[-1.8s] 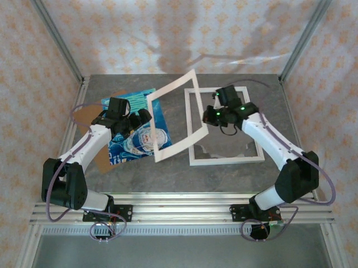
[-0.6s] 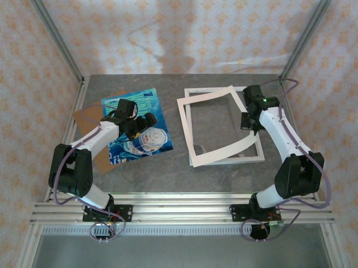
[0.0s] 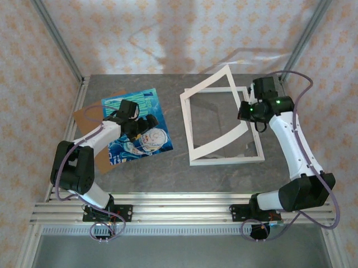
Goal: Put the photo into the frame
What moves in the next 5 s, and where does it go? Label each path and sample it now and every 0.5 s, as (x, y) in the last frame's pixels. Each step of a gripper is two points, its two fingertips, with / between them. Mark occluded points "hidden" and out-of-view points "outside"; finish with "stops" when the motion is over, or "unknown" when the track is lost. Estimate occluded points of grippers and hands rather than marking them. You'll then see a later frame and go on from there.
white paper mat border: (213, 114) (218, 120) (222, 119) (223, 125) stops
robot's left gripper: (141, 135)/(155, 124) (142, 136)/(157, 126) (143, 135)/(157, 125) (143, 135)/(158, 125) (143, 135)/(158, 126) (143, 135)/(159, 126) (143, 135)/(158, 126) (140, 136)/(155, 126) (128, 143)/(142, 131) (128, 147)/(142, 136) (128, 148)/(143, 137)
robot's right gripper: (244, 115)/(244, 115) (250, 121)/(250, 121) (252, 117)/(252, 117) (253, 126)/(253, 126) (248, 122)/(248, 122) (243, 124)/(251, 125) (240, 120)/(260, 124) (216, 116)/(233, 122) (165, 127)/(178, 129) (162, 135)/(173, 137) (163, 138)/(171, 139)

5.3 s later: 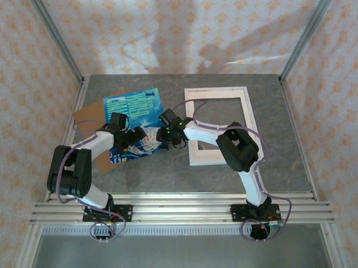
blue photo with white back: (136, 124) (135, 123) (134, 123) (136, 124) (141, 125) (148, 123) (151, 123) (163, 118) (177, 113) (191, 107) (181, 114)
robot's left gripper: (128, 148)/(143, 137) (128, 148)/(143, 137) (128, 147)/(143, 137) (128, 147)/(143, 137) (133, 136)/(152, 134) (159, 136)/(176, 146) (165, 134)/(172, 138) (173, 137)/(173, 137) (182, 89)/(182, 89) (175, 102)/(175, 102) (161, 127)/(161, 126)
robot's right gripper: (160, 139)/(168, 140) (151, 132)/(158, 135) (146, 121)/(154, 125) (154, 123)/(157, 124) (163, 128)/(163, 128) (171, 122)/(171, 122) (171, 122)/(171, 122) (169, 118)/(174, 121) (215, 84)/(226, 95) (224, 107)/(237, 119) (211, 124)/(222, 135)

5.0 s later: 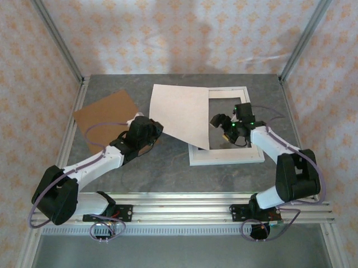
blue photo with white back: (181, 114) (178, 115) (175, 114) (184, 119) (194, 123) (209, 123) (218, 123) (218, 123) (220, 123) stops
robot's left gripper: (161, 126)/(161, 126) (158, 132)/(158, 132) (156, 131)/(156, 131) (154, 138)/(158, 126) (141, 133)/(152, 118) (143, 125)/(157, 114) (143, 126)/(158, 115) (143, 126)/(158, 115) (143, 127)/(157, 116) (125, 131)/(140, 119) (120, 138)/(136, 127)
robot's right gripper: (212, 124)/(223, 134) (202, 129)/(211, 139) (199, 130)/(205, 137) (204, 128)/(204, 128) (224, 131)/(224, 131) (243, 133)/(243, 133) (245, 129)/(245, 129) (239, 132)/(239, 132) (234, 131)/(249, 134) (241, 124)/(261, 128) (214, 114)/(232, 122)

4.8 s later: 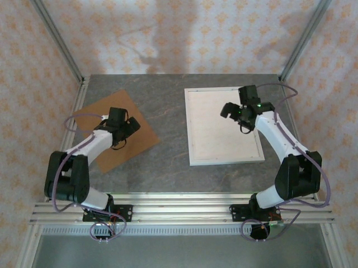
brown backing board: (115, 129) (117, 129) (121, 132) (123, 133) (126, 132) (130, 130) (134, 129) (135, 129) (136, 129) (137, 129) (140, 130)
robot's left gripper: (119, 137)/(134, 125) (136, 143)/(152, 135) (135, 138)/(150, 128) (108, 149)/(120, 133) (112, 150)/(123, 136) (119, 148)/(132, 135) (116, 148)/(129, 134) (107, 151)/(119, 137) (112, 150)/(124, 135) (114, 150)/(126, 135) (115, 149)/(127, 135)
robot's right gripper: (226, 114)/(244, 122) (197, 118)/(211, 124) (166, 121)/(177, 123) (152, 133)/(164, 133) (152, 136)/(164, 135) (150, 134)/(163, 134) (159, 132)/(173, 131) (159, 132)/(173, 129) (164, 133)/(178, 129) (162, 133)/(176, 131) (163, 134)/(177, 133)

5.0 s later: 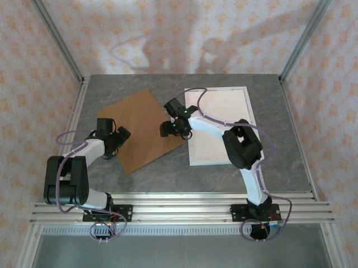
brown backing board: (140, 130) (146, 129) (152, 132) (153, 131) (155, 131) (157, 131) (157, 132) (157, 131) (158, 130) (159, 125) (165, 117)
robot's left gripper: (115, 149)/(127, 135) (120, 148)/(133, 135) (124, 146)/(138, 134) (126, 145)/(141, 134) (128, 144)/(143, 133) (128, 144)/(143, 133) (127, 144)/(143, 134) (127, 144)/(143, 134) (127, 144)/(143, 134) (128, 143)/(143, 133) (132, 136)/(147, 126)
robot's right gripper: (163, 134)/(177, 133) (168, 138)/(182, 137) (181, 134)/(198, 135) (179, 135)/(195, 136) (177, 134)/(192, 136) (178, 136)/(191, 139) (177, 140)/(190, 143) (177, 136)/(189, 140) (180, 134)/(188, 139) (174, 132)/(179, 135) (173, 131)/(174, 131)

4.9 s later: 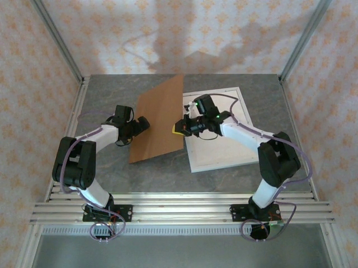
blue photo with white back: (218, 127) (218, 127) (218, 127) (218, 127) (215, 127) (204, 127) (192, 127) (190, 127) stops
brown backing board: (161, 121) (182, 100) (244, 68) (251, 71) (245, 76) (220, 94) (194, 111) (187, 118) stops
white picture frame: (218, 128) (218, 128) (218, 128) (217, 128) (215, 128) (204, 128) (192, 128) (190, 128) stops
robot's left gripper: (132, 136)/(147, 126) (137, 136)/(152, 126) (169, 130)/(186, 125) (180, 135)/(191, 134) (181, 134)/(186, 133) (152, 130)/(158, 129) (134, 122)/(147, 114) (142, 128)/(154, 119) (146, 130)/(157, 121) (148, 132)/(160, 123) (148, 134)/(159, 125)
robot's right gripper: (173, 132)/(173, 132) (194, 112)/(194, 112) (241, 91)/(241, 91) (247, 96)/(247, 96) (244, 97)/(245, 97) (226, 107)/(226, 107) (206, 126)/(206, 126) (203, 133)/(203, 133) (208, 132)/(208, 132) stops

